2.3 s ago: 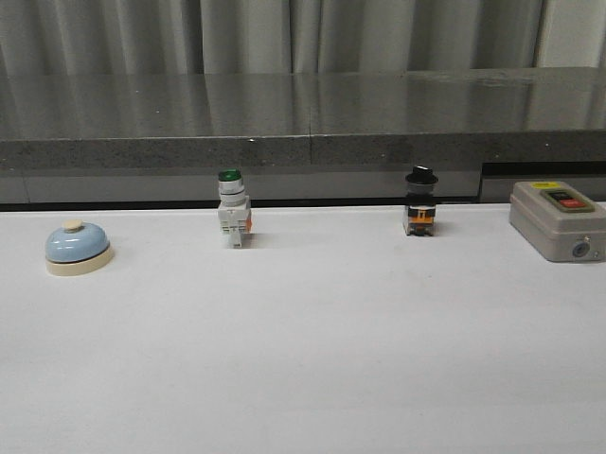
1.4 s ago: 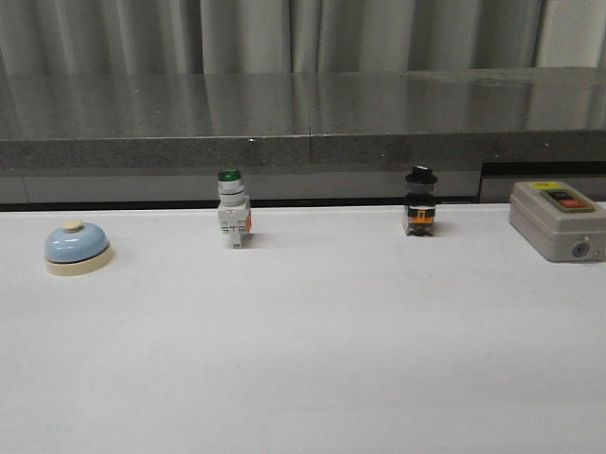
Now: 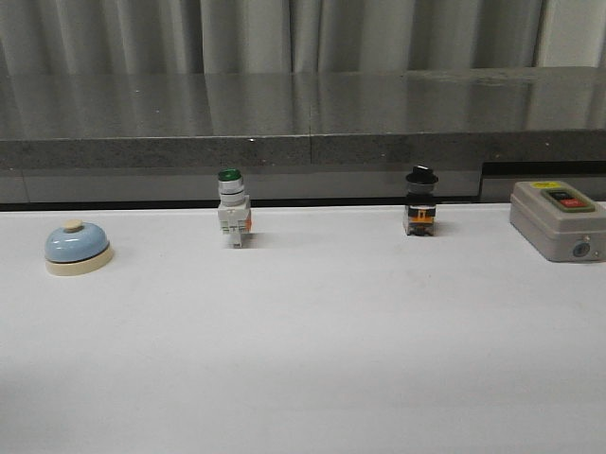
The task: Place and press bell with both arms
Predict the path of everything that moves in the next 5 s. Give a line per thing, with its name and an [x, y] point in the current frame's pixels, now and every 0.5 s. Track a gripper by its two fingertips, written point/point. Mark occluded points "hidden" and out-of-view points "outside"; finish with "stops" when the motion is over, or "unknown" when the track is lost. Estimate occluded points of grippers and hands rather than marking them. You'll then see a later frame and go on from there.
blue bell with cream base: [78, 249] [78, 249] [78, 249] [76, 249] [74, 249] [78, 208] [110, 158] [279, 201] [315, 276] [316, 282] [317, 288]
robot's left gripper: outside outside [20, 139]/[82, 144] [43, 224]/[100, 232] [49, 260]/[105, 268] [54, 260]/[93, 266] [94, 168]/[135, 173] [262, 198]/[304, 211] [302, 275]/[342, 295] [297, 276]/[345, 300] [297, 265]/[348, 289]

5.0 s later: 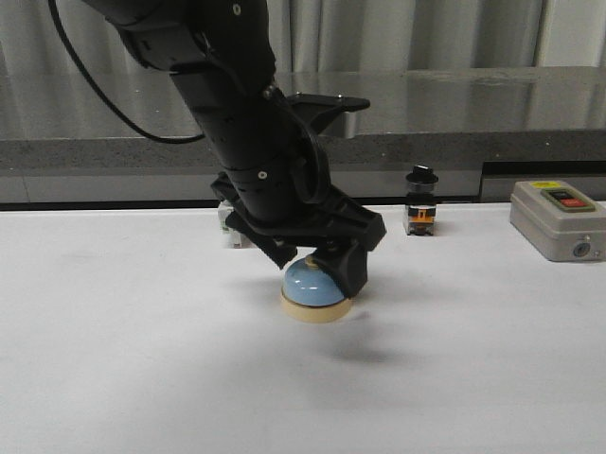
robot's left gripper: [297, 265]/[348, 289] [234, 107]/[289, 115] outside outside outside outside outside outside stops

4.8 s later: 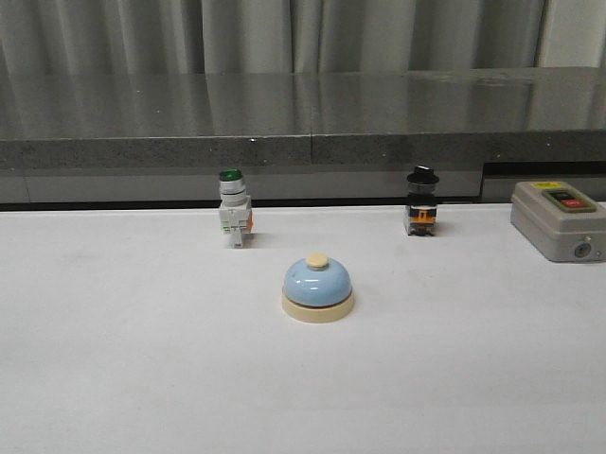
robot's right gripper: outside outside outside outside [399, 191]/[399, 191] [329, 239]/[329, 239] [321, 247]/[321, 247] [314, 258]/[314, 258] [320, 201]/[320, 201] [470, 108]/[470, 108] outside

